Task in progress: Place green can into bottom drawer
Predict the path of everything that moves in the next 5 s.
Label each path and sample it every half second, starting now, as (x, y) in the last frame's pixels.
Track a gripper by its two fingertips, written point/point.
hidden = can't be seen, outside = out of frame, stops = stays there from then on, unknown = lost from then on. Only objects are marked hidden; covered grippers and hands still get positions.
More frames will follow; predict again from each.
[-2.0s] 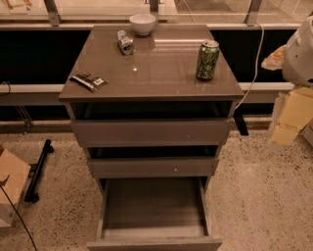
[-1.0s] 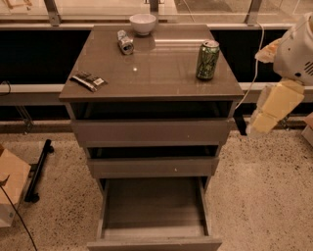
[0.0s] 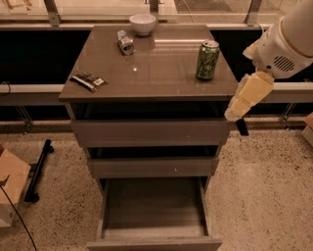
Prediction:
robot gripper: (229, 117)/(244, 53) (212, 107)/(237, 52) (202, 95)/(233, 51) (197, 84)/(230, 50) (193, 78)/(226, 48) (189, 71)/(221, 47) (185, 64)/(215, 45) (187, 60)/(208, 44) (189, 57)/(204, 44) (190, 56)/(202, 44) (192, 54)/(200, 44)

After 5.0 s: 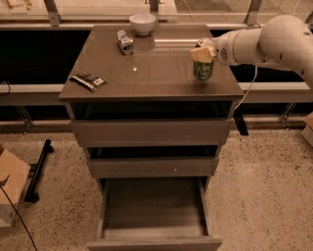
green soda can: (204, 59) (187, 63) (170, 78) (159, 96) (157, 115) (155, 134) (158, 144) (160, 150) (160, 153) (158, 163) (156, 175)
robot gripper: (192, 54)/(200, 44) (172, 59)/(181, 47) (153, 75)/(164, 60) (140, 94)/(153, 78) (139, 113)/(154, 97) (138, 133)/(155, 116) (142, 141)/(160, 126) (146, 147)/(163, 134) (146, 150)/(163, 137) (145, 160)/(162, 148) (144, 172)/(159, 160)

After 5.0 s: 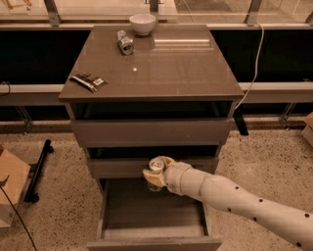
green soda can: (156, 175) (156, 179) (156, 184) (156, 188) (156, 193) (156, 196) (157, 197) (156, 201) (156, 206) (155, 210) (155, 214)
robot gripper: (144, 172)/(159, 160) (145, 177)/(160, 165) (145, 182)/(160, 170) (146, 186)/(160, 175) (145, 191)/(159, 179) (145, 195)/(159, 183) (147, 196)/(160, 184) (146, 200)/(159, 189) (146, 205)/(159, 195) (146, 208)/(159, 199) (145, 212)/(158, 203)

